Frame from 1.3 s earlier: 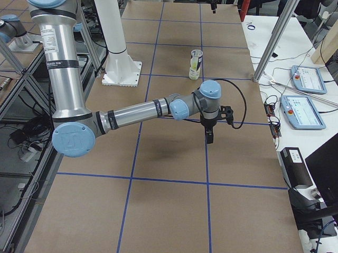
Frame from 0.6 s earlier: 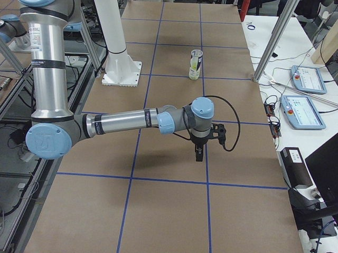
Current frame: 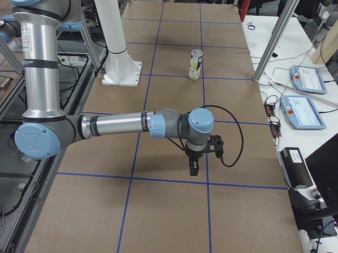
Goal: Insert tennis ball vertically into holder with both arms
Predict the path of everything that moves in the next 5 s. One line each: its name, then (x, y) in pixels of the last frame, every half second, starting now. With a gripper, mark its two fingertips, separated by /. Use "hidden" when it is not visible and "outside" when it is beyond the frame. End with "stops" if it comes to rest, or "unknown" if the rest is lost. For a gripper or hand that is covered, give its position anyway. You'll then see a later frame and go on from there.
robot's right gripper: (191, 154)/(192, 172) (185, 163)/(186, 182) (184, 167)/(184, 186) (184, 169)/(183, 188) (185, 169)/(186, 188) (191, 174)/(190, 193) (193, 171)/(192, 190) (192, 165)/(192, 183) (192, 163)/(192, 180) stops

